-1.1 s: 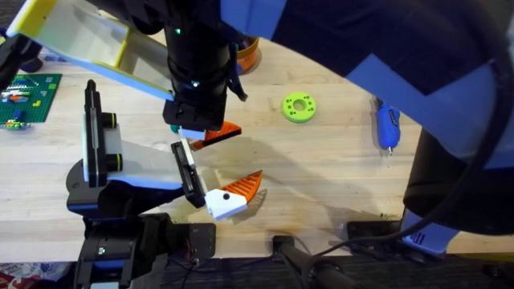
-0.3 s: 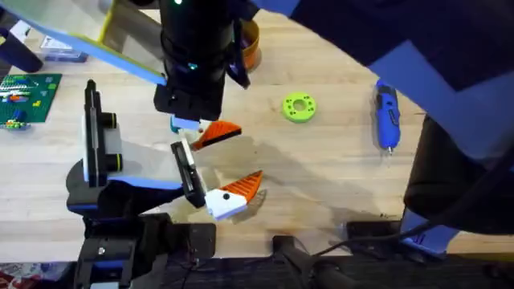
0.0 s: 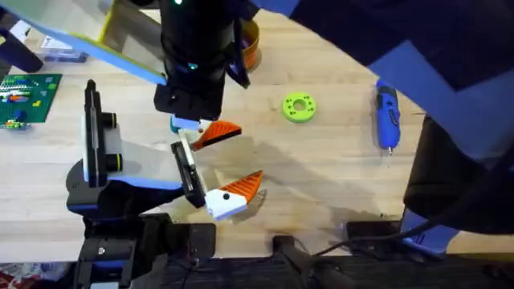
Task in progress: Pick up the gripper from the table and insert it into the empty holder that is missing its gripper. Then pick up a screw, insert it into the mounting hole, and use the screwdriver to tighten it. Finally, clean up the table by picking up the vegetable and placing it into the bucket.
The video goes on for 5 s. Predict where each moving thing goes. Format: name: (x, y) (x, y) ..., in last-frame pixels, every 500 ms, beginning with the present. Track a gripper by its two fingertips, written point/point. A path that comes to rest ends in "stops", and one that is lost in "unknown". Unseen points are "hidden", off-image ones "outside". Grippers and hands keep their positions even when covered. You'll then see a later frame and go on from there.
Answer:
right gripper: (192, 119)/(194, 104) (192, 121)/(193, 106) (193, 124)/(194, 110) (194, 127)/(195, 112) (196, 126)/(197, 112) (197, 127)/(199, 112) (198, 127)/(200, 113) (201, 130)/(202, 116) (204, 133)/(206, 119) stops

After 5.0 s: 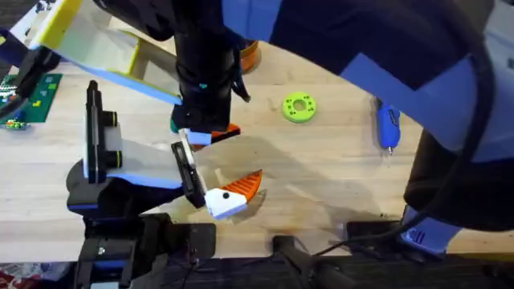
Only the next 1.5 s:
right gripper: (205, 135)/(206, 119) (206, 161)/(212, 98) (209, 159)/(217, 93) (231, 128)/(251, 64)

